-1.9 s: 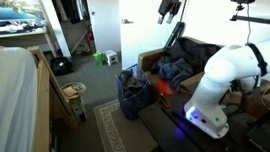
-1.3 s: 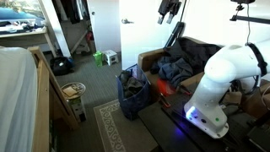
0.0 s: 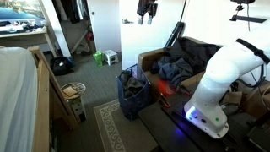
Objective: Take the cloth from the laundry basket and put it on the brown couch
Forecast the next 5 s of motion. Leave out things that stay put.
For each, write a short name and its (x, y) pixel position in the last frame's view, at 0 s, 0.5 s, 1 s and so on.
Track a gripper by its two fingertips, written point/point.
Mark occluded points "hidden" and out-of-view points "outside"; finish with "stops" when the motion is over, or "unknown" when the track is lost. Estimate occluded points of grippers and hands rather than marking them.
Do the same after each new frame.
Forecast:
gripper: (148, 24)/(140, 24) (137, 17)/(130, 17) (135, 15)/(128, 13) (133, 28)/(126, 27) (136, 43)/(130, 45) (141, 49)/(135, 52) (140, 52)/(133, 54) (139, 68)/(131, 71) (139, 78)/(131, 81) (137, 78)/(129, 81) (137, 80)/(129, 83)

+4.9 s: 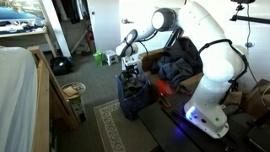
dark grey cloth: (131, 84) (131, 84) (131, 84) (131, 85) (131, 85) (132, 85) (132, 85) (131, 84) (131, 83) (132, 79) (134, 74)
gripper: (137, 79)/(129, 82) (138, 85)/(130, 87) (137, 87)/(129, 90) (139, 84)/(131, 88) (139, 84)/(132, 88) (138, 88)/(134, 89) (138, 88)/(137, 88) (132, 82)/(130, 83) (132, 75)/(130, 75) (136, 67)/(135, 67) (140, 60)/(139, 60)

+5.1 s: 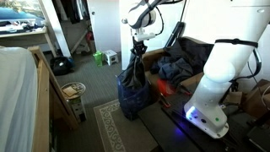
dark grey cloth: (134, 74) (134, 72) (136, 69) (146, 61) (159, 57) (171, 57) (176, 57) (176, 55) (185, 52) (191, 52) (189, 57)
gripper: (141, 60)/(139, 60) (141, 61)/(140, 61) (141, 51)/(140, 51) (152, 34)/(150, 34) (169, 30)/(168, 30) (180, 30)/(179, 29) (180, 31)/(179, 31) (183, 28)/(181, 27) (197, 13)/(196, 12) (202, 19)/(201, 17) (197, 37)/(196, 36)

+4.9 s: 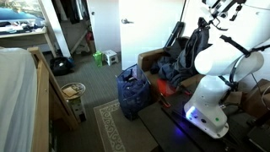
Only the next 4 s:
dark grey cloth: (190, 57) (188, 60) (187, 63) (186, 67) stops
gripper: (198, 32)/(197, 31) (194, 48)/(193, 47) (192, 56)/(191, 55) (193, 51)/(190, 47) (191, 40)/(184, 35) (185, 34)/(176, 29) (180, 34)/(170, 30) (181, 36)/(169, 32) (181, 37)/(169, 33)

